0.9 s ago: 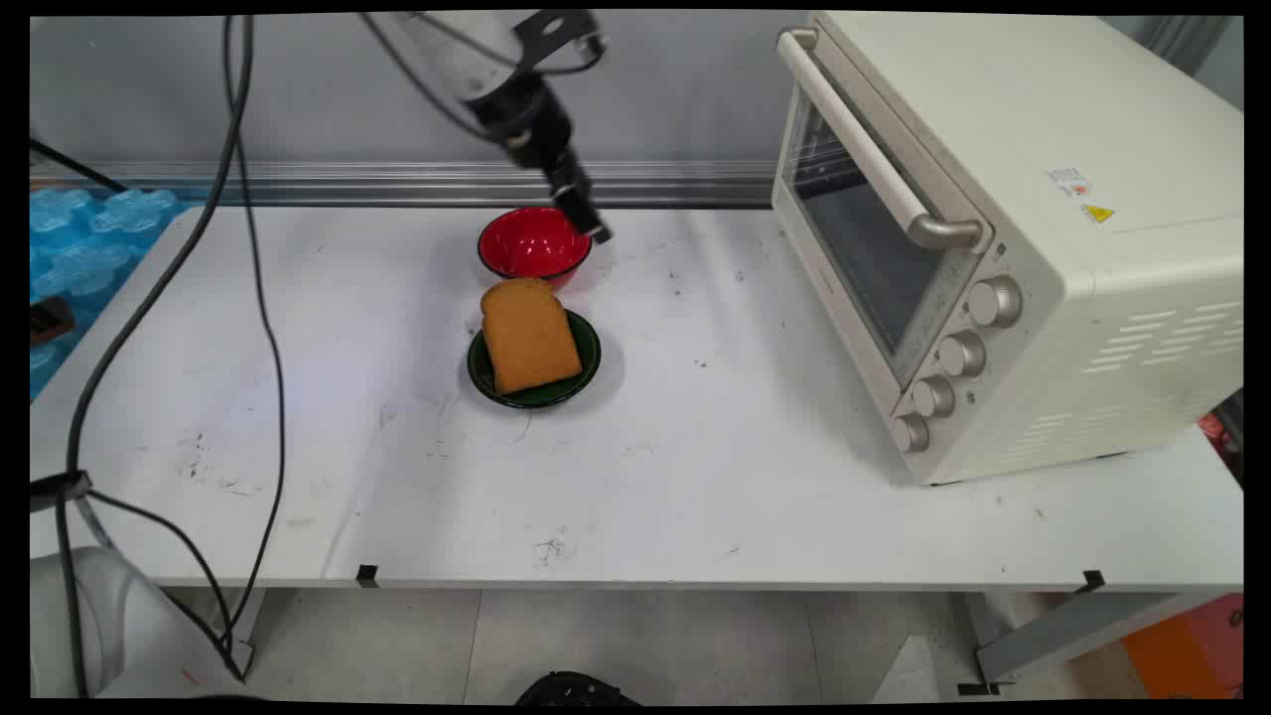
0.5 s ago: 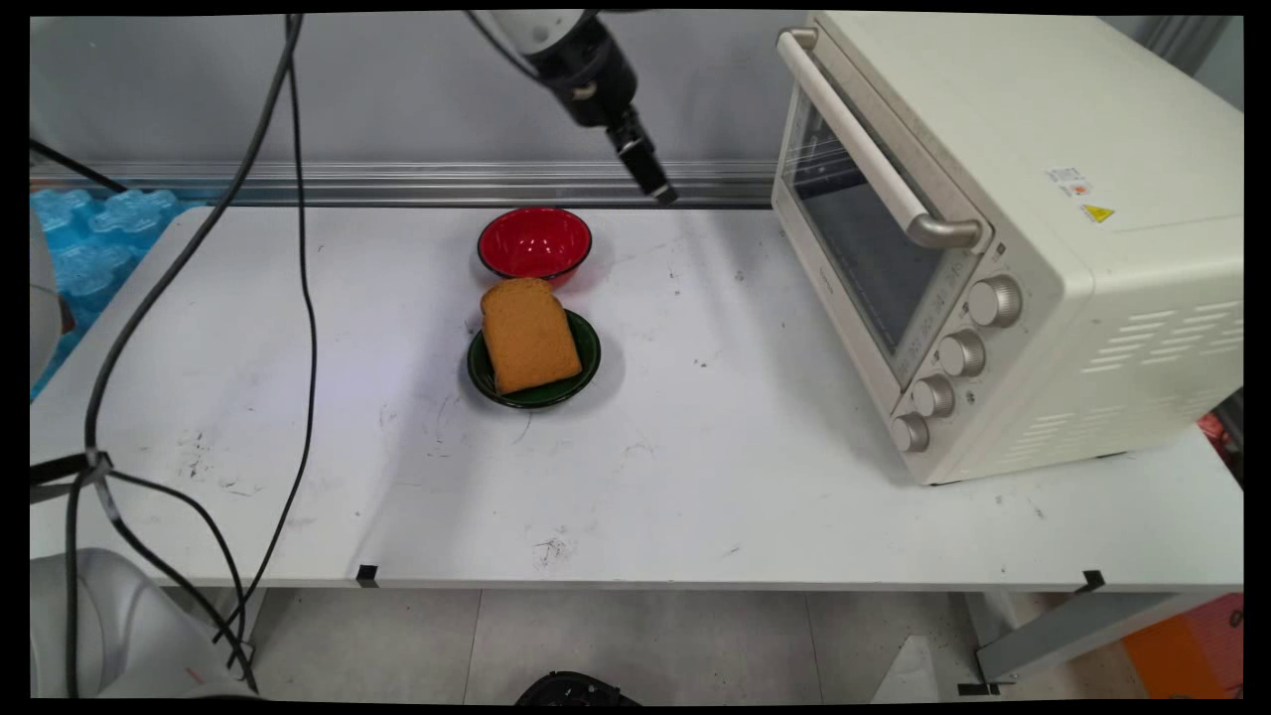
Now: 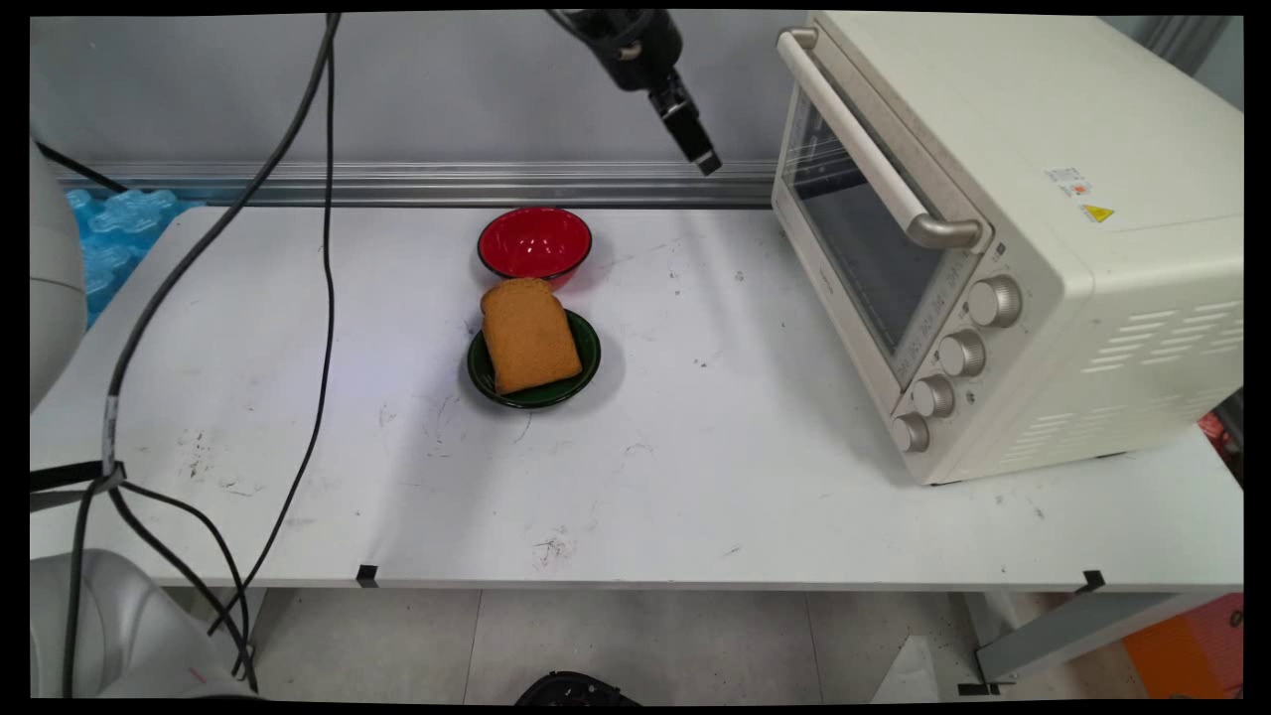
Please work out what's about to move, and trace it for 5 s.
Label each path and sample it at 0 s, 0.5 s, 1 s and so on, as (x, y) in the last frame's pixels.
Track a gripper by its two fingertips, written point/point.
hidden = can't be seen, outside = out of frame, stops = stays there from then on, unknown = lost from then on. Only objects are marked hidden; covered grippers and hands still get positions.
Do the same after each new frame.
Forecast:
toaster oven door with handle: (866, 205) (866, 205) (866, 205) (866, 205) (866, 205) (863, 205) (854, 207) (838, 213) (814, 223) (791, 237) (770, 252)
robot gripper: (713, 171)/(707, 161) (756, 139)/(750, 129) (788, 120)/(782, 111) (820, 102)/(813, 93) (852, 83)/(844, 76) (857, 105)/(849, 97) (843, 123)/(835, 115) (817, 146)/(809, 138) (774, 164)/(766, 156) (730, 184)/(722, 176) (700, 217)/(692, 209)

